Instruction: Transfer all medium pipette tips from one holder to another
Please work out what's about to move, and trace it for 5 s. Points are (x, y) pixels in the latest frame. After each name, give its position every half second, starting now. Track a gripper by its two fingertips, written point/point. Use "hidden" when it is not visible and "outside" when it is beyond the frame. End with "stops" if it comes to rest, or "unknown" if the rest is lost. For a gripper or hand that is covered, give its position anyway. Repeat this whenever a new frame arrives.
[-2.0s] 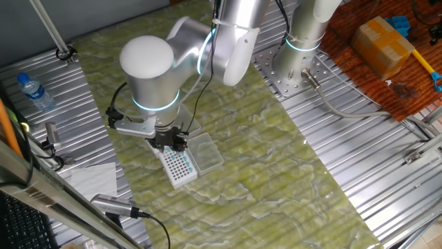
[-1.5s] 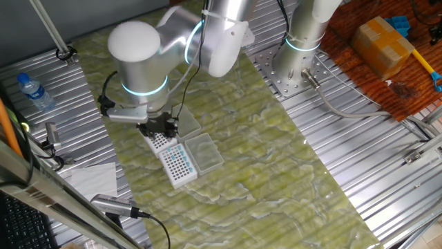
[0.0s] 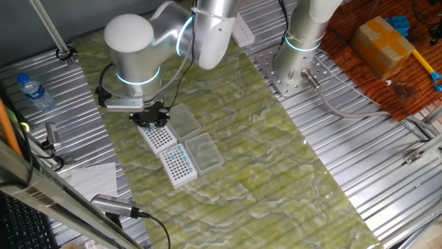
blue pipette tip: (152, 129) (152, 129) (152, 129) (152, 128) (152, 128) (153, 128) (153, 126) (150, 125) (151, 131) (152, 138) (162, 156)
gripper: (159, 129)/(149, 129) (157, 128)/(151, 129) (155, 129)/(149, 129) (155, 129)/(149, 129) (157, 128)/(151, 129) (155, 127)/(153, 127) (155, 123)/(153, 123) (153, 122)/(151, 122) (150, 125)/(148, 125) (155, 134)/(153, 133) (163, 151)/(162, 151)

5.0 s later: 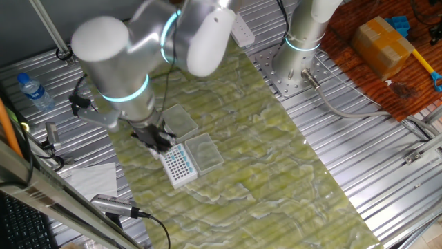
blue pipette tip: (162, 156) (173, 165) (174, 164) (175, 164) stops
gripper: (163, 151)/(162, 151) (170, 161)/(169, 161) (171, 160)/(170, 159) (173, 162)/(172, 161) (174, 162)/(172, 161) (174, 161)/(173, 160) (175, 160)/(174, 159) (176, 160)/(175, 159) (177, 161)/(175, 161) (175, 161)/(173, 161) (165, 152)/(156, 150)

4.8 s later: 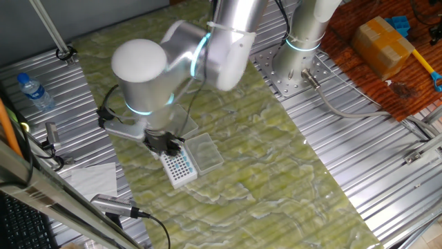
gripper: (174, 158)/(163, 155) (150, 145)/(143, 144) (147, 137)/(141, 136) (146, 131)/(140, 130) (146, 132)/(140, 131) (146, 132)/(140, 132) (146, 131)/(140, 130) (146, 131)/(140, 130) (146, 131)/(140, 130) (146, 131)/(140, 130) (144, 127)/(142, 127)

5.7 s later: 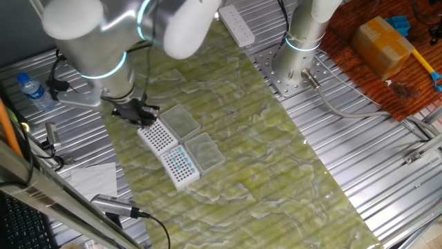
blue pipette tip: (143, 129) (157, 147) (173, 166) (181, 173) (185, 174) stops
gripper: (146, 125)/(145, 124) (157, 146)/(155, 145) (170, 167)/(169, 166) (176, 170)/(174, 169) (179, 170)/(177, 170) (181, 171)/(179, 170) (182, 171)/(180, 170) stops

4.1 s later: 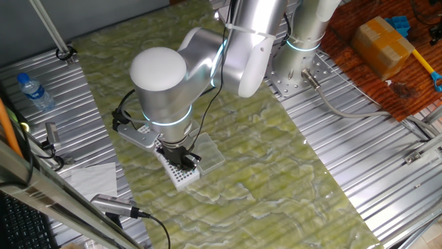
gripper: (183, 170)/(182, 169) (184, 169)/(182, 168) (184, 170)/(183, 169) (184, 170)/(183, 170) (184, 171)/(182, 170) (186, 170)/(180, 167) (181, 162)/(169, 158) (164, 138)/(152, 136) (157, 131)/(145, 129) (154, 127)/(142, 125) (154, 125)/(142, 124)

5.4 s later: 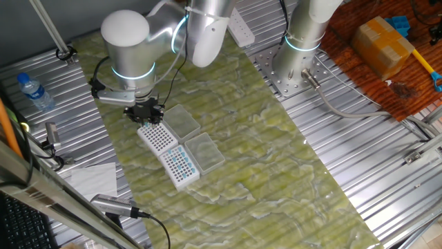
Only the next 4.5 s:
blue pipette tip: (146, 125) (144, 123) (144, 128) (145, 134) (147, 141) (154, 148) (161, 155) (165, 158) stops
gripper: (154, 126)/(143, 125) (148, 123)/(144, 123) (143, 114)/(141, 114) (143, 120)/(141, 120) (149, 139)/(147, 139) (154, 152)/(152, 152) (160, 154)/(158, 154) (161, 154)/(160, 153) stops

